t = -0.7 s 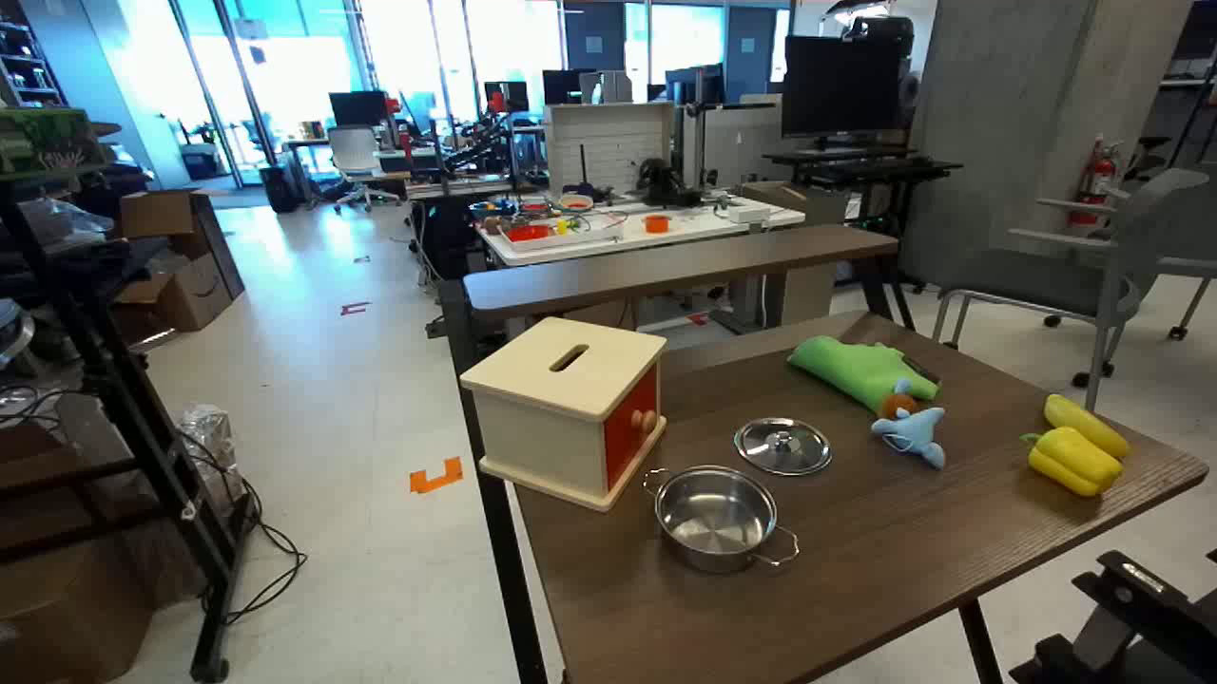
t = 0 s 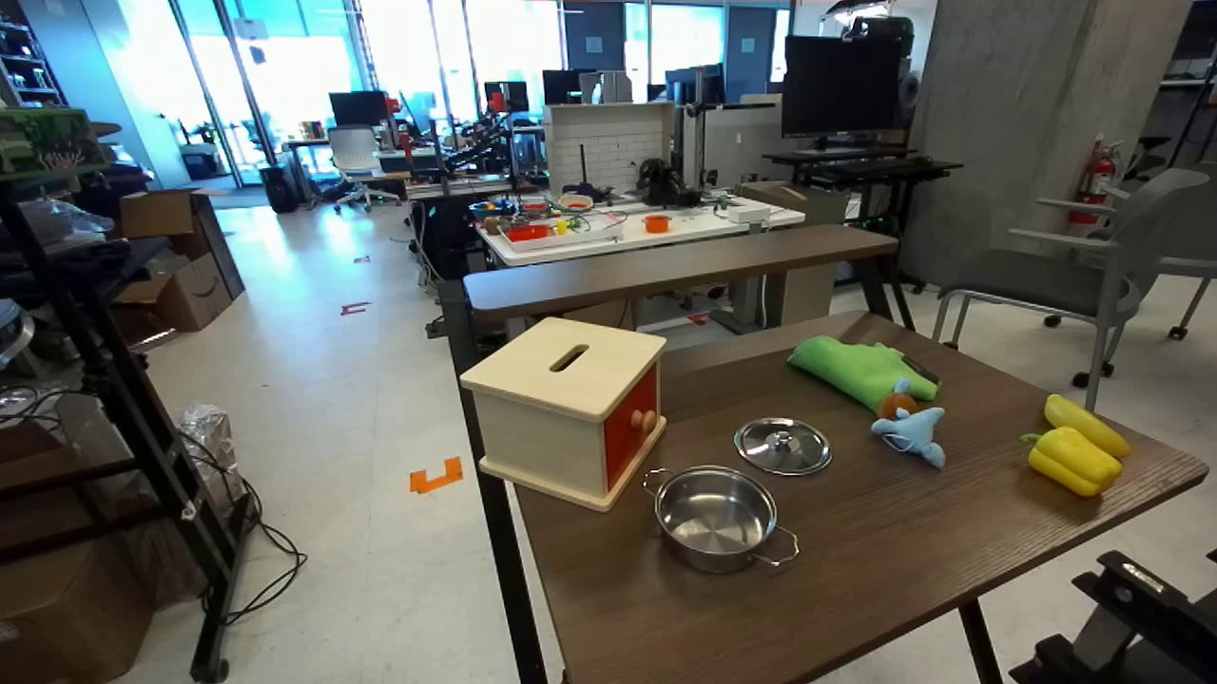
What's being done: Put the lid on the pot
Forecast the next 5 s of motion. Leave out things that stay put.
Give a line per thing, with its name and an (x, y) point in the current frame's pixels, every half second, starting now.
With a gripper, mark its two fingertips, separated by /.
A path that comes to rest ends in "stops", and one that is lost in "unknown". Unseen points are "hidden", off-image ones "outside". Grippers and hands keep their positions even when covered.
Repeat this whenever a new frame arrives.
steel pot lid: (782, 447) (782, 447) (782, 447) (782, 447) (782, 447) (782, 447) (782, 448) (784, 441) (789, 429) (786, 383) (757, 368)
gripper: outside outside (1135, 150)/(1129, 157) (918, 315)/(900, 348) (830, 365)/(811, 403) (814, 397)/(795, 435) (797, 420)/(779, 456) (783, 432)/(775, 447) (796, 419)/(791, 427) (794, 376)/(789, 382) (763, 351)/(759, 357)

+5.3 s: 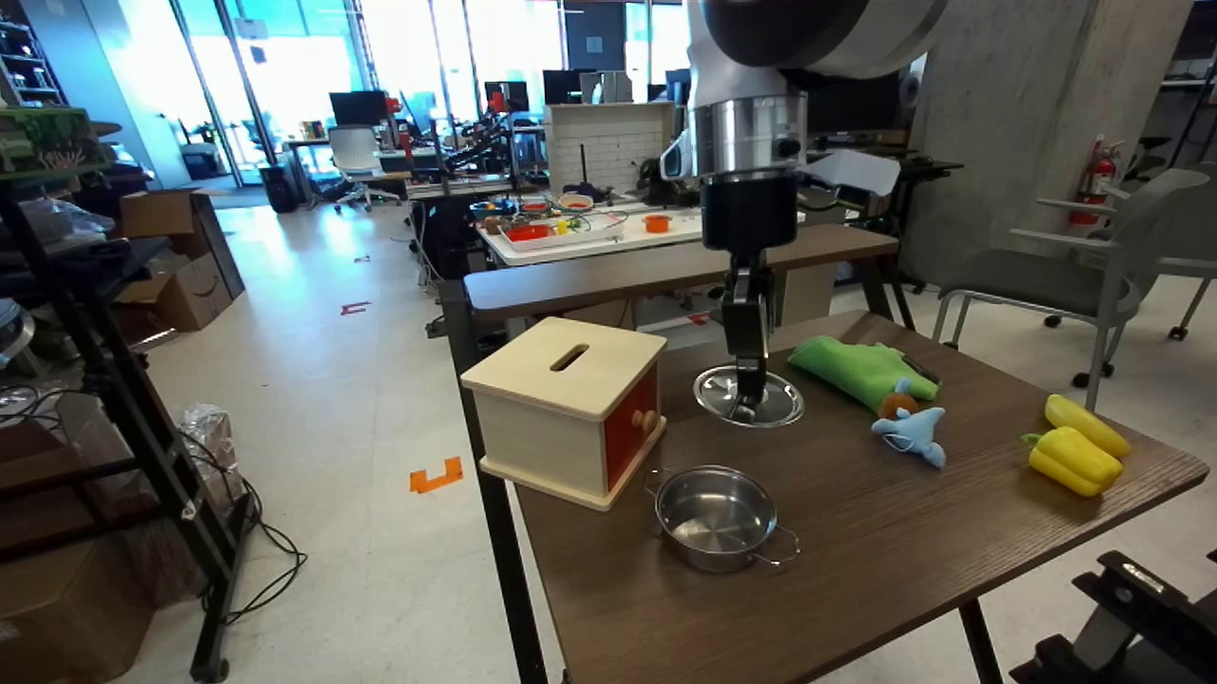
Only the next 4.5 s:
steel pot lid: (747, 395) (756, 470) (742, 507) (722, 519) (713, 526) (714, 525) (721, 528) (744, 535) (751, 528) (757, 528)
steel pot with two handles: (717, 519) (717, 519) (711, 524) (740, 540) (759, 545) stops
gripper: (755, 381)/(752, 389) (761, 455)/(761, 465) (747, 488)/(747, 500) (722, 498)/(722, 510) (716, 505)/(717, 518) (716, 503)/(716, 516) (723, 507)/(723, 520) (745, 515)/(747, 529) (753, 507)/(754, 521) (759, 505)/(760, 519)

